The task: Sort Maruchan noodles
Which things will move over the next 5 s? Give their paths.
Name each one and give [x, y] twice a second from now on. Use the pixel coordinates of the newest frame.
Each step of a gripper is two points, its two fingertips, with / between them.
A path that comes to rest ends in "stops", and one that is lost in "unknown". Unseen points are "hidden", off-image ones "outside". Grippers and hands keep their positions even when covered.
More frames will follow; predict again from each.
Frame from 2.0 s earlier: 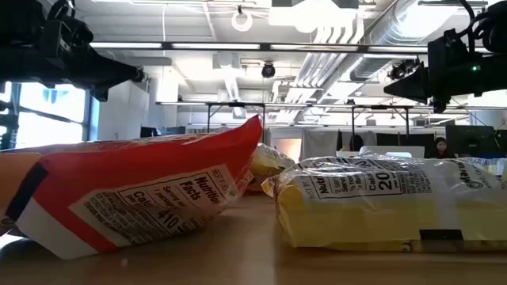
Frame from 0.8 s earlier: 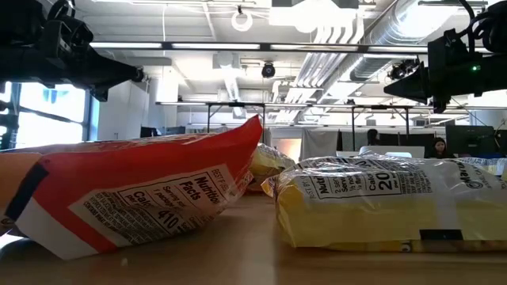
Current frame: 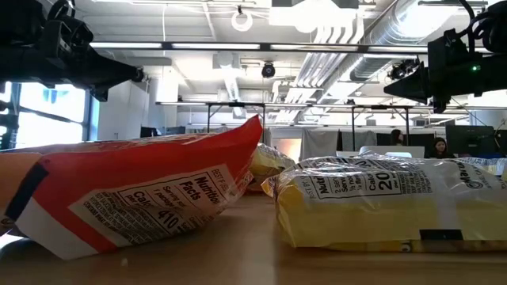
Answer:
robot's right gripper: [384, 91]/[384, 91] [384, 91]/[384, 91] [384, 91]/[384, 91] [394, 40]/[394, 40] [362, 78]/[364, 84] [342, 111]/[348, 123] [350, 154]/[355, 160] [367, 171]/[369, 178] [365, 169]/[367, 177] [364, 174]/[364, 182] [374, 183]/[373, 190]

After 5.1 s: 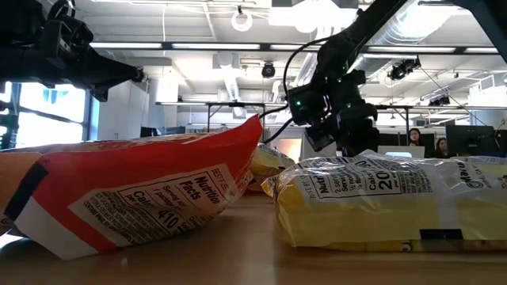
white snack bag with black edges: hidden hidden hidden hidden hidden hidden hidden [330, 124] [348, 113] [356, 136] [359, 151]
cream noodle packet with blue print: [475, 178] [482, 181] [486, 184] stops
robot's right gripper: [374, 183]/[373, 188] [349, 161]/[349, 161] [324, 115]/[324, 115] [318, 110]/[321, 112] [323, 183]/[344, 163] [346, 197]/[357, 181] [338, 167]/[339, 167] [338, 94]/[338, 94] [354, 99]/[354, 99] [364, 123]/[364, 123] [364, 139]/[364, 139]

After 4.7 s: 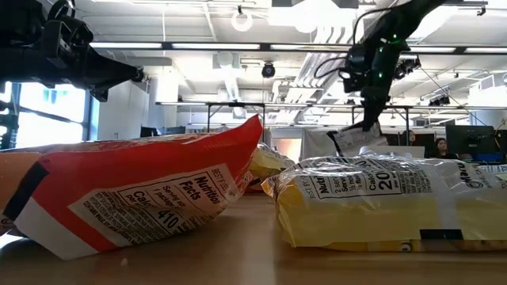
white snack bag with black edges: [358, 143] [359, 156] [362, 158] [366, 161] hidden hidden hidden hidden hidden hidden hidden
robot's right gripper: [365, 132]/[365, 132] [367, 143]/[367, 142] [375, 142]/[377, 137] [374, 129]/[376, 126] [370, 128]/[371, 128] [395, 154]/[395, 154] [386, 155]/[386, 155] [389, 164]/[389, 164] [377, 166]/[378, 166] [371, 157]/[371, 157] [390, 154]/[391, 152]

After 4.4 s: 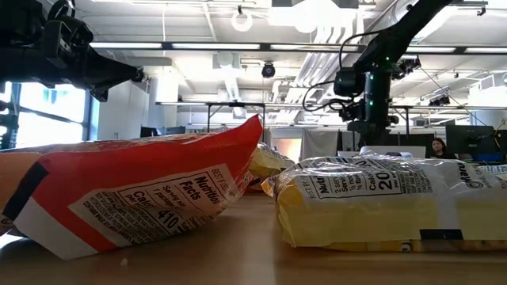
robot's right gripper: [372, 157]/[372, 157] [387, 154]/[388, 153] [384, 162]/[383, 155] [383, 169]/[382, 165] [374, 149]/[374, 149] [391, 161]/[393, 157] [388, 173]/[392, 167] [385, 161]/[385, 161] [372, 137]/[373, 137] [379, 165]/[378, 160] [382, 175]/[381, 169]

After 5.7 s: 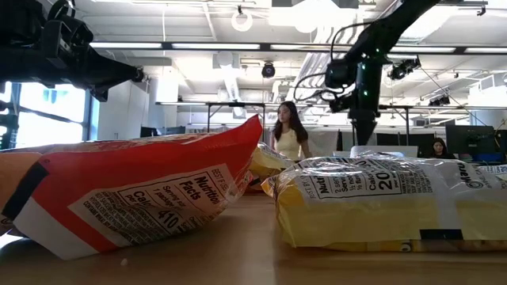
white plastic bin: [376, 165] [376, 165] [370, 160] [364, 154] [367, 165] [367, 165] [367, 165] [367, 165] [367, 165] [367, 165] [359, 165]
robot's right gripper: [361, 149]/[361, 149] [363, 133]/[363, 133] [374, 173]/[374, 173] [362, 168]/[362, 168] [350, 151]/[350, 151] [352, 150]/[352, 150] [349, 147]/[349, 147] [349, 150]/[353, 149] [345, 128]/[349, 128] [364, 165]/[364, 165] [350, 149]/[350, 149]

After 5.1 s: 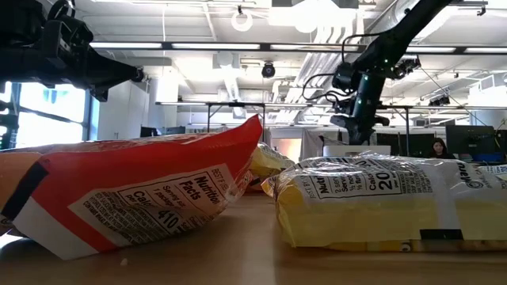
robot's right gripper: [352, 152]/[352, 152] [346, 146]/[346, 146] [350, 154]/[350, 154] [359, 158]/[359, 158] [363, 160]/[363, 160] [361, 159]/[361, 159] [353, 149]/[353, 149] [351, 147]/[351, 147] [352, 147]/[352, 147] [348, 145]/[348, 145] [344, 141]/[349, 141]

